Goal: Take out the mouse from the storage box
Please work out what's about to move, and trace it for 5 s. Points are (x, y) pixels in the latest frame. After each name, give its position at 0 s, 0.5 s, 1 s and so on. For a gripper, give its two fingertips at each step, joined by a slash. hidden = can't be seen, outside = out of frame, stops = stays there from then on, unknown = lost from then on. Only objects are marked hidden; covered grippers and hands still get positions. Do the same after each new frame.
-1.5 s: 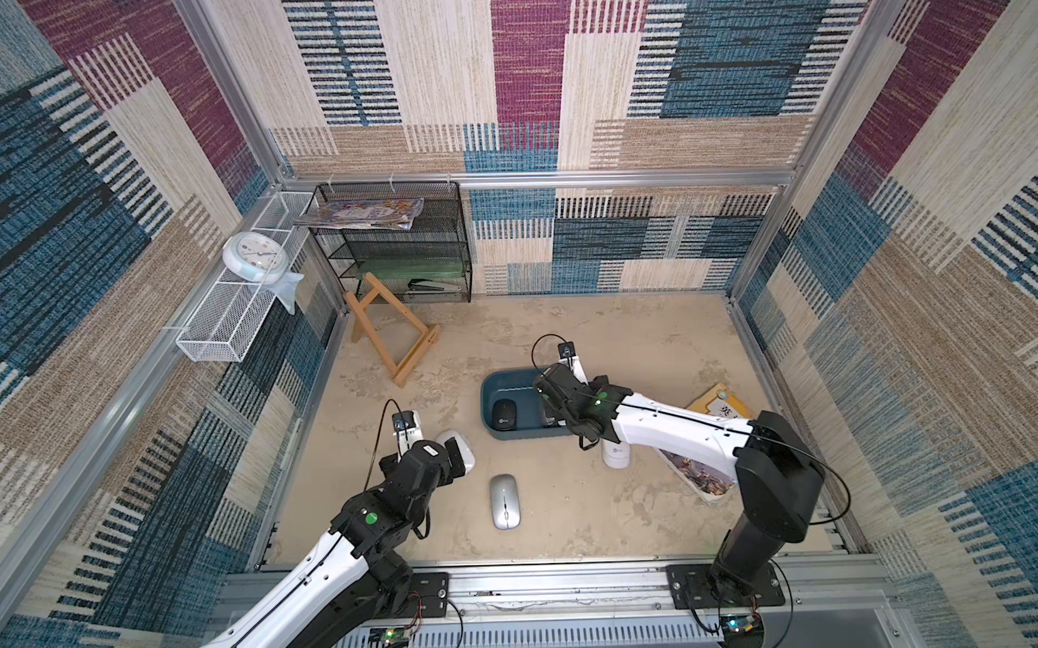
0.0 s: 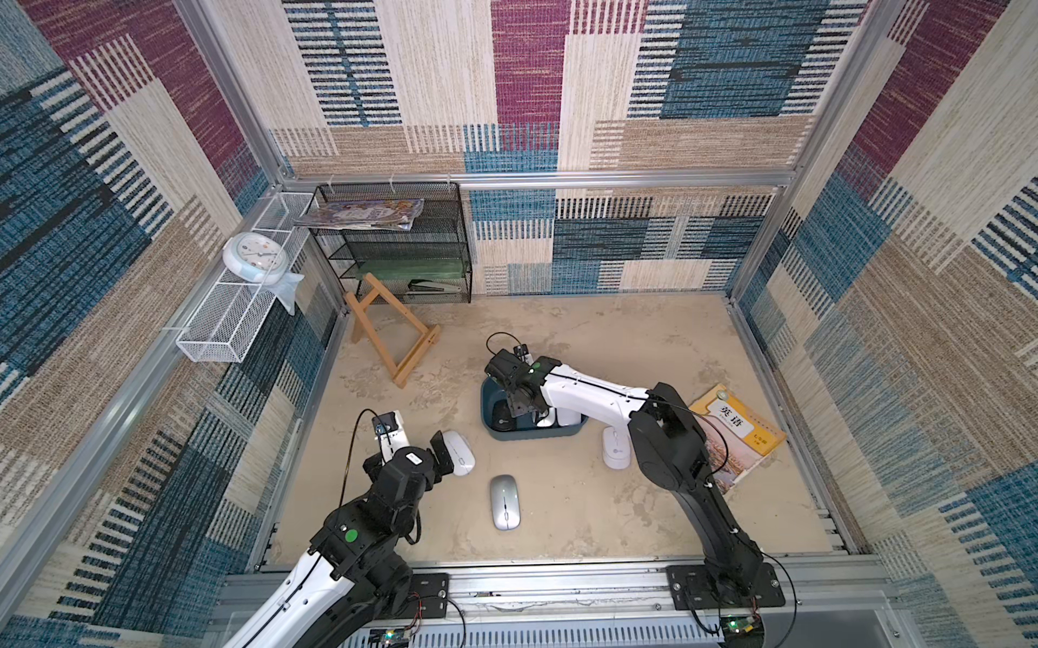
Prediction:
grey computer mouse: (545, 408) (541, 409) (538, 410) (538, 406) (553, 405) (589, 404) (612, 393) stops
robot's left gripper: (394, 448)/(440, 434) (394, 448)/(441, 435) (395, 449)/(442, 435) (394, 449)/(441, 435) (398, 446)/(445, 434) (400, 446)/(446, 434) (402, 444)/(448, 432) (403, 444)/(449, 433) (402, 444)/(448, 432) (419, 436)/(464, 422) (471, 413)/(510, 407)
robot's right gripper: (522, 402)/(551, 393) (529, 406)/(556, 399) (525, 409)/(549, 403) (526, 405)/(549, 399) (538, 397)/(563, 391) (578, 400)/(604, 397) (603, 387)/(627, 387) (603, 387)/(627, 387) (601, 388)/(634, 389) (611, 386)/(645, 388) (623, 406)/(658, 408)

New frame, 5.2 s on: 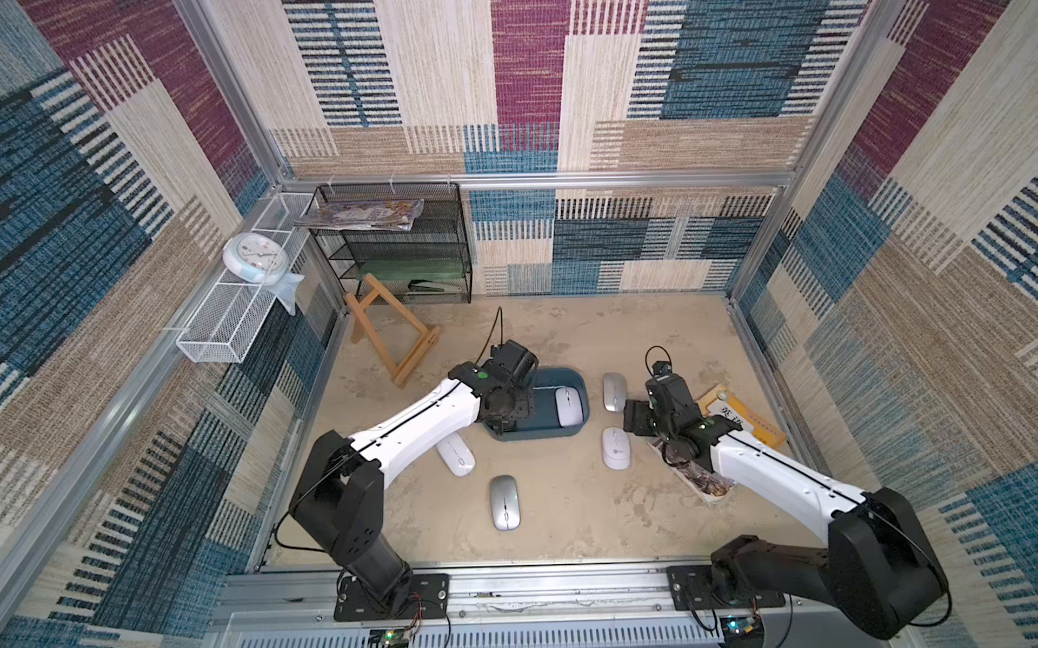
black computer mouse: (504, 415) (504, 415) (504, 415) (504, 415) (515, 415) (519, 415) (519, 413) (520, 419) (525, 454) (536, 491) (548, 501)
robot's left gripper: (492, 409)/(527, 406) (499, 405)/(530, 407) (490, 410)/(522, 413) (492, 416)/(525, 418) (509, 416)/(536, 418) (501, 414)/(533, 417) (509, 417)/(531, 419) (507, 407)/(533, 408) (513, 449)/(542, 452) (527, 487)/(555, 490) (535, 494)/(567, 498)

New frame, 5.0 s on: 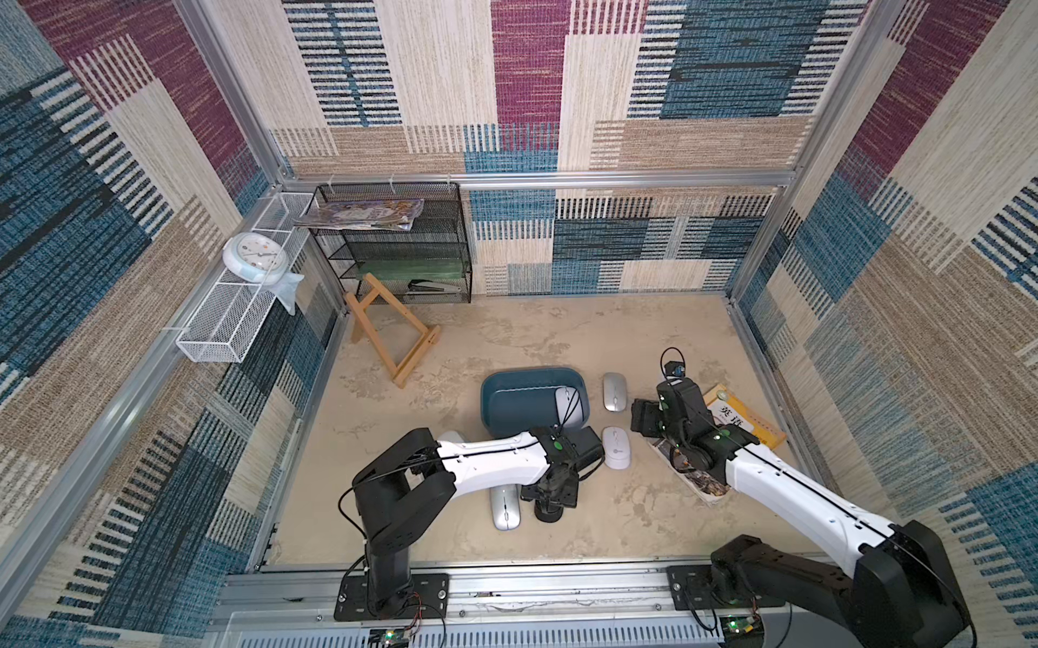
white computer mouse: (568, 405) (568, 405) (568, 405) (568, 405) (568, 405) (565, 406) (553, 408) (551, 408) (550, 405) (556, 407) (578, 434)
robot's left gripper: (536, 494)/(566, 498) (533, 477)/(575, 483) (447, 437)/(492, 428) (390, 453)/(435, 435) (382, 449)/(427, 431) stops
robot's right gripper: (633, 406)/(669, 410) (631, 404)/(667, 408) (615, 397)/(651, 398) (572, 390)/(606, 387) (544, 396)/(576, 390) (548, 405)/(575, 400) (535, 406)/(562, 400) (534, 414)/(561, 405) (535, 407)/(557, 400) (537, 396)/(561, 389) (566, 427)/(592, 422)

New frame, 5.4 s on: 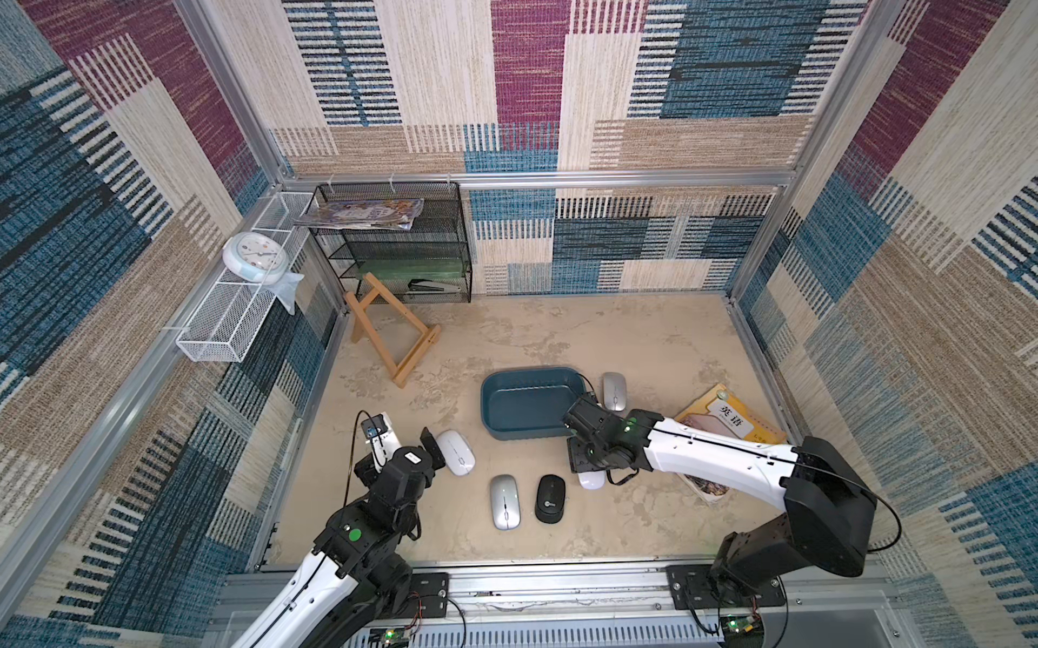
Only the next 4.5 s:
robot's left gripper: (380, 449)/(426, 431) (382, 448)/(428, 429) (381, 447)/(427, 429) (378, 447)/(424, 428) (378, 446)/(422, 425) (355, 412)/(400, 389) (359, 406)/(402, 390) (386, 400)/(427, 395) stops
robot's right gripper: (572, 458)/(598, 455) (572, 467)/(598, 463) (566, 460)/(600, 456) (571, 435)/(608, 431) (614, 399)/(662, 399) (657, 379)/(707, 385) (685, 376)/(733, 387) (685, 388)/(729, 398) (686, 383)/(730, 390) (684, 377)/(727, 383)

